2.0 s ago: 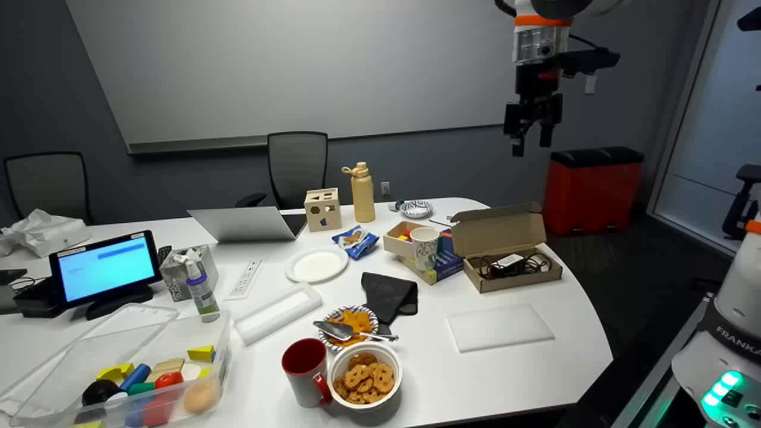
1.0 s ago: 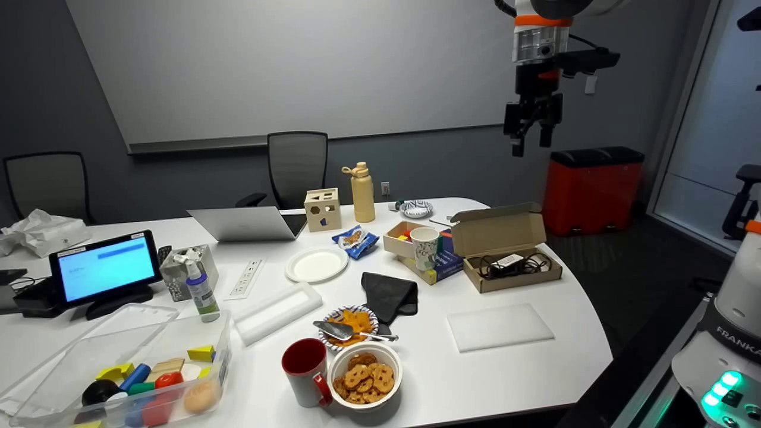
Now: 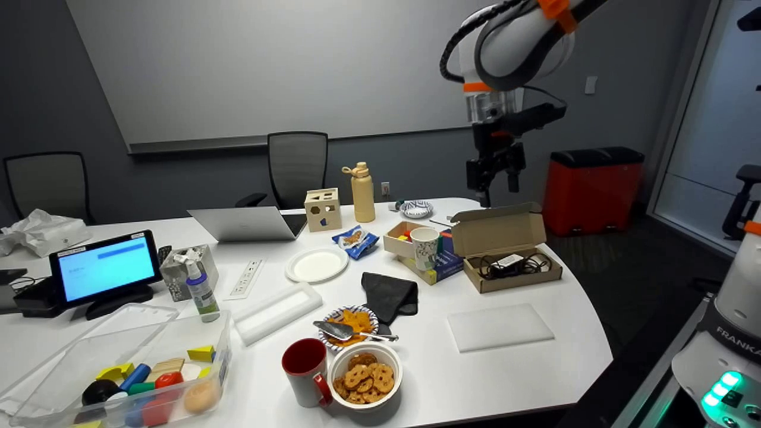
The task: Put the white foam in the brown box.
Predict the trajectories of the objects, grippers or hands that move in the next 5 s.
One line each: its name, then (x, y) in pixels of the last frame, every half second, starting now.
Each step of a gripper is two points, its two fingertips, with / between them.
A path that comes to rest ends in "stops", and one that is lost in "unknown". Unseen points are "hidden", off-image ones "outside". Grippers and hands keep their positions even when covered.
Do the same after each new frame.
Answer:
white foam sheet: (498, 326) (498, 326) (498, 326) (498, 326) (498, 326) (498, 326) (498, 326) (499, 323) (500, 318) (494, 311) (482, 301)
gripper: (513, 192)/(487, 206) (492, 240)/(462, 255) (487, 267)/(458, 281) (476, 291)/(448, 305) (465, 311)/(437, 326) (469, 313)/(442, 330) (476, 312)/(449, 330) (475, 315)/(451, 330) (469, 321)/(459, 327) (466, 319)/(465, 320) (456, 300)/(455, 301)

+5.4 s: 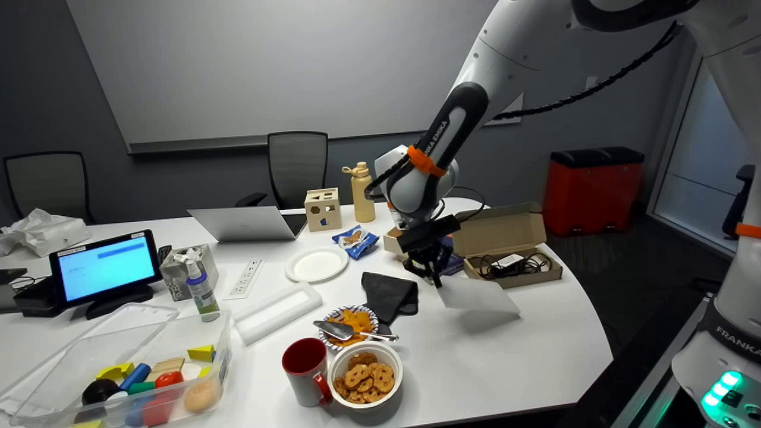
white foam sheet: (473, 294) (485, 274) (496, 255) (506, 246) (507, 246) (507, 248) (513, 254) (518, 255) (516, 255) stops
gripper: (439, 285)/(438, 285) (440, 262)/(440, 263) (455, 244)/(454, 245) (471, 237)/(471, 237) (477, 239)/(477, 240) (476, 243)/(475, 244) (480, 251)/(479, 251) (485, 250)/(484, 251) (479, 249)/(479, 250) (479, 251)/(471, 255) (486, 246)/(464, 258)

